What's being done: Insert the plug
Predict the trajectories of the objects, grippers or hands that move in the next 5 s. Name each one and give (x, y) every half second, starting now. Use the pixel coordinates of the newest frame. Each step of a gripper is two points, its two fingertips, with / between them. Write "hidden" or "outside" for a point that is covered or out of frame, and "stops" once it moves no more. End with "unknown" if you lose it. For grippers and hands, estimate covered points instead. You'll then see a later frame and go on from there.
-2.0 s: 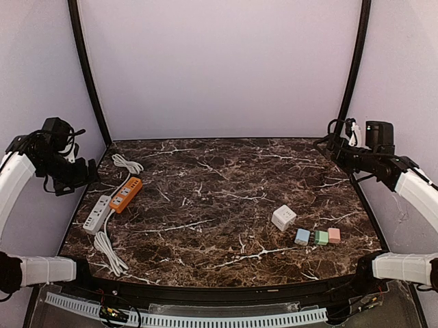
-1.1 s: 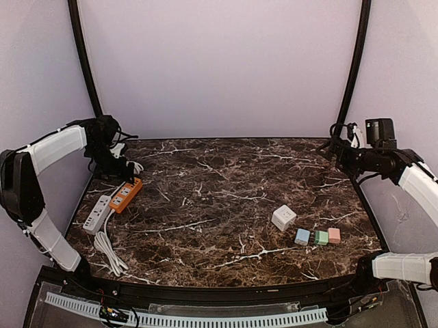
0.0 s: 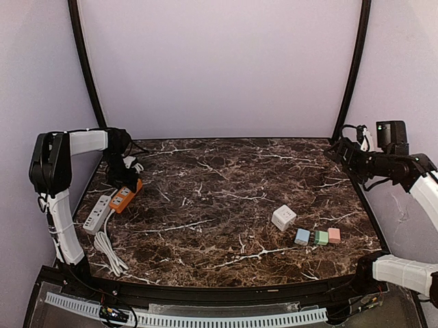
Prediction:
orange power strip: (126, 195) (129, 195) (150, 190) (178, 190) (198, 201) (212, 209) (216, 211) stops
robot's left gripper: (121, 189)/(135, 192) (127, 191)/(137, 193) (148, 184)/(158, 187) (177, 185)/(188, 188) (204, 197)/(215, 202) (212, 205)/(223, 210) (213, 206)/(228, 213) (214, 195)/(238, 204) (206, 180)/(230, 190) (190, 179)/(214, 189) (186, 177)/(210, 186)
robot's right gripper: (325, 152)/(343, 168) (325, 154)/(343, 169) (327, 156)/(345, 171) (326, 159)/(344, 172) (324, 169)/(342, 180) (322, 177)/(340, 188) (318, 183)/(335, 192) (304, 188)/(323, 193) (279, 211)/(302, 205) (274, 224)/(297, 213) (276, 224)/(294, 214)

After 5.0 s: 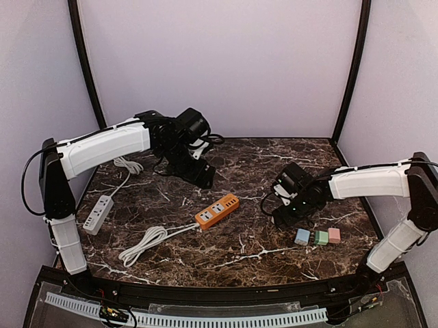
white cube adapter: (283, 218) (281, 219) (271, 201) (260, 182) (257, 180) (259, 181) (249, 179) (242, 182) stops
robot's left gripper: (186, 177)/(210, 186) (186, 178)/(210, 187) (182, 172)/(205, 183) (181, 155)/(199, 173) (192, 150)/(195, 182) (215, 150)/(209, 182) (233, 159)/(221, 190) (243, 165)/(229, 193) (250, 173)/(237, 197) (250, 175)/(238, 198) (247, 177)/(237, 199)
robot's right gripper: (276, 224)/(294, 214) (277, 222)/(290, 214) (269, 204)/(282, 197) (259, 183)/(268, 179) (262, 179)/(264, 179) (268, 179)/(262, 184) (257, 178)/(251, 184) (250, 180)/(244, 186) (250, 182)/(243, 189) (251, 183)/(243, 190) (262, 173)/(254, 178)

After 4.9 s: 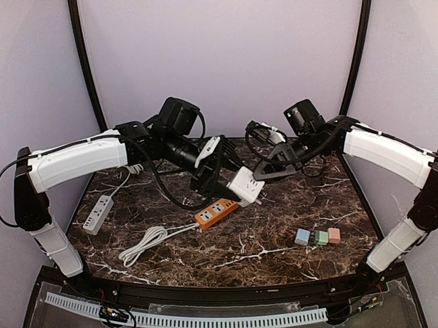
white cube adapter: (245, 187) (234, 179) (226, 174) (207, 172) (196, 184) (192, 197) (198, 197) (201, 201) (203, 204) stops
robot's left gripper: (250, 176)/(239, 198) (237, 170)/(231, 192) (225, 165)/(227, 184) (202, 163)/(211, 178) (190, 167)/(205, 176) (188, 189)/(199, 202) (194, 190)/(203, 201) (199, 196)/(208, 206) (197, 199)/(208, 209) stops
robot's right gripper: (256, 177)/(247, 183) (269, 173)/(276, 169) (287, 152)/(307, 148) (293, 160)/(312, 155) (298, 166)/(319, 162) (300, 171)/(321, 166) (304, 174)/(324, 170) (307, 177)/(328, 175) stops

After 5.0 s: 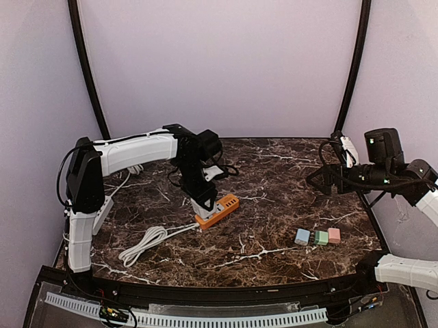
robot's right gripper: (308, 179)/(328, 177) (309, 179)/(329, 177) (310, 179)/(330, 177) (310, 180)/(330, 179) (310, 182)/(331, 180) (311, 183)/(331, 181) (309, 185)/(329, 184) (304, 187)/(325, 185) (300, 186)/(322, 184) (301, 183)/(322, 181) (306, 178)/(328, 177)

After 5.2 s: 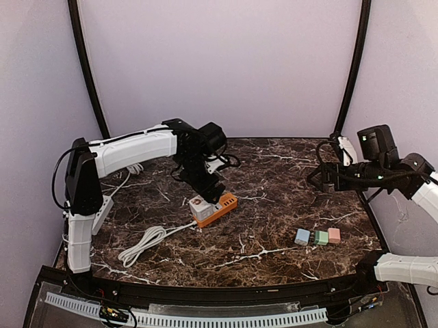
blue plug: (302, 237) (302, 237) (302, 237) (302, 237) (302, 237) (302, 237) (302, 237) hidden hidden hidden (296, 197)
robot's left gripper: (196, 186)/(216, 202) (171, 161)/(197, 172) (197, 174)/(221, 184) (213, 187)/(237, 195) (218, 191)/(240, 199) (219, 191)/(241, 199) (220, 191)/(242, 199) (222, 191)/(243, 200) (223, 193)/(244, 202) (225, 190)/(246, 199) (222, 186)/(244, 193)
robot's right gripper: (308, 178)/(331, 178) (310, 193)/(335, 198) (305, 212)/(330, 220) (301, 224)/(321, 235) (294, 233)/(312, 241) (294, 237)/(308, 243) (294, 240)/(308, 244) (295, 240)/(307, 242) (297, 237)/(309, 239) (298, 232)/(309, 234) (292, 198)/(303, 198)

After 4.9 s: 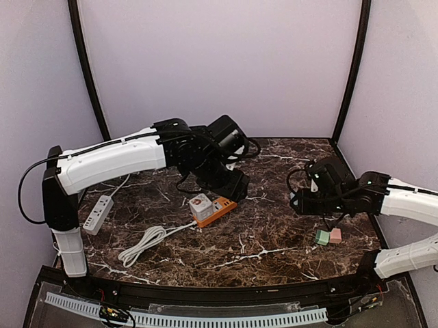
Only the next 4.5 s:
blue plug: (296, 199) (295, 184) (292, 176) (287, 179) (284, 180) (281, 186) (279, 187) (278, 189) stops
robot's left gripper: (223, 187)/(245, 195) (214, 173)/(238, 176) (220, 173)/(243, 172) (238, 171)/(258, 166) (261, 180)/(279, 174) (268, 184)/(284, 178) (272, 190)/(285, 185) (275, 190)/(284, 186) (276, 193)/(285, 190) (277, 194)/(284, 191)
robot's right gripper: (292, 203)/(303, 203) (290, 188)/(300, 185) (287, 186)/(294, 178) (284, 189)/(290, 178) (281, 190)/(287, 179) (278, 195)/(283, 183) (276, 197)/(281, 184) (276, 199)/(281, 186) stops

